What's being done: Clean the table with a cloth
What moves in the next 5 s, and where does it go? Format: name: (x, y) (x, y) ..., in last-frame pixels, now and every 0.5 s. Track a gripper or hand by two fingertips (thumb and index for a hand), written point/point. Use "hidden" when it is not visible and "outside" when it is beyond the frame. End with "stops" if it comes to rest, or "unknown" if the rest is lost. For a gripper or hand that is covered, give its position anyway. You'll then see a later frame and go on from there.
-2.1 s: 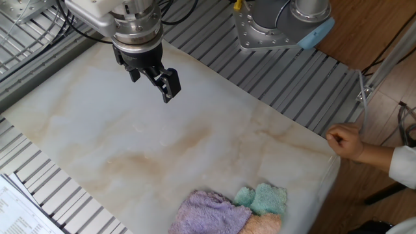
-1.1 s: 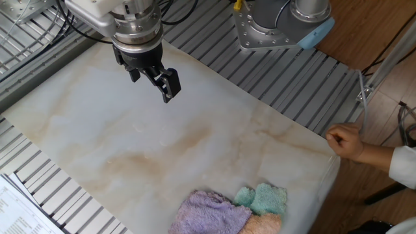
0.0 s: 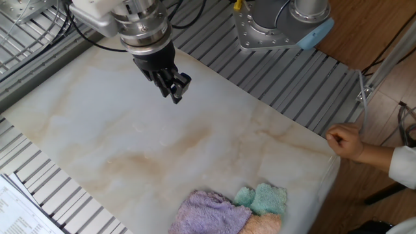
gripper: (179, 99)/(167, 92) (181, 107)/(170, 101) (185, 115)/(169, 106) (185, 138)/(169, 128) (186, 156)/(169, 145) (189, 182)/(174, 170) (200, 198)/(181, 183) (210, 210)/(191, 195) (214, 220)/(194, 203) (214, 233)/(192, 215) outside/(190, 223)

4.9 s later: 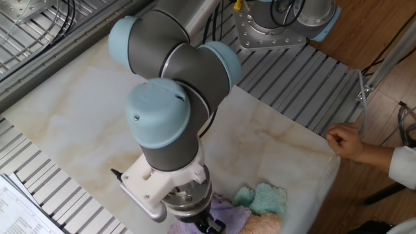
gripper: outside/(191, 219) outside/(190, 226) outside (198, 232)/(198, 231) (191, 213)/(190, 213) (210, 212)/(183, 196) (224, 225)/(192, 206) outside/(186, 215) outside/(178, 221) outside/(175, 225) outside/(175, 222)

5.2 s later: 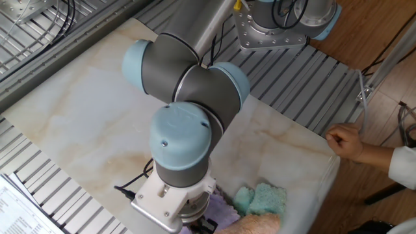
purple cloth: (204, 213) (203, 204) (203, 194) (200, 185) (190, 170) (176, 160) (162, 155) (150, 149) (138, 142) (133, 137) (130, 131)
gripper: (189, 229)/(187, 228) (188, 220)/(188, 220) (195, 206)/(194, 206) (196, 202)/(195, 202) (182, 181)/(181, 181) (170, 173)/(169, 173) (151, 168)/(151, 167) (139, 164)/(138, 164) (129, 151)/(128, 151) (126, 145)/(125, 144) (117, 134)/(116, 134)

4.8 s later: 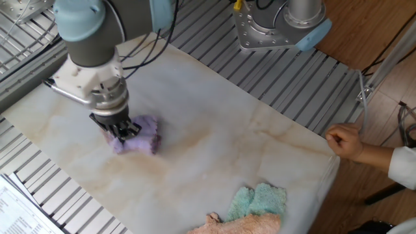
purple cloth: (131, 135) (127, 126) (126, 123) (128, 121) (130, 119) (133, 118) (135, 119) (139, 121) (147, 130) (149, 132) (151, 133)
gripper: (122, 140)/(121, 140) (117, 130)/(116, 129) (117, 125)/(116, 125) (119, 124)/(118, 123) (120, 122)/(120, 122) (123, 122)/(123, 122) (121, 119)/(120, 119) (128, 129)/(128, 129) (139, 139)/(139, 139) (134, 133)/(133, 133) (144, 143)/(143, 143)

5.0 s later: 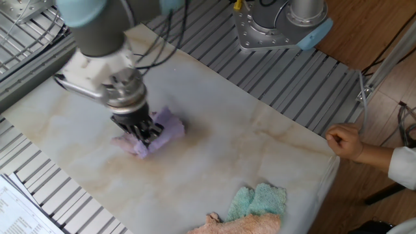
purple cloth: (151, 133) (159, 141) (166, 149) (170, 153) (170, 151) (168, 147) (167, 143) (163, 137) (157, 129) (150, 121) (146, 118)
gripper: (146, 144)/(145, 144) (158, 150)/(157, 150) (172, 161)/(171, 161) (173, 165)/(173, 165) (173, 161)/(172, 161) (165, 143)/(164, 143) (165, 144)/(164, 144) (159, 146)/(158, 146) (147, 133)/(147, 133) (142, 123)/(142, 123) (141, 122)/(140, 122)

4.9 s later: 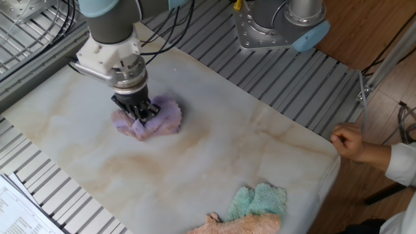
purple cloth: (147, 118) (143, 113) (134, 98) (131, 91) (131, 87) (131, 81) (134, 83) (136, 86) (139, 91) stops
human hand: (332, 136)/(339, 135) (332, 136)/(339, 135) (331, 136)/(339, 135) (331, 136)/(339, 135) (330, 136)/(338, 135) (330, 136)/(338, 135) (330, 136)/(338, 135) (330, 136)/(338, 135) (331, 134)/(339, 133) (293, 172)/(274, 164) (221, 182)/(192, 172)
gripper: (143, 123)/(142, 123) (135, 116)/(135, 116) (126, 101)/(126, 100) (125, 90)/(125, 90) (124, 86)/(123, 86) (123, 71)/(123, 71) (129, 73)/(128, 73) (146, 78)/(115, 72) (145, 78)/(119, 76) (133, 77)/(132, 77) (141, 80)/(141, 80)

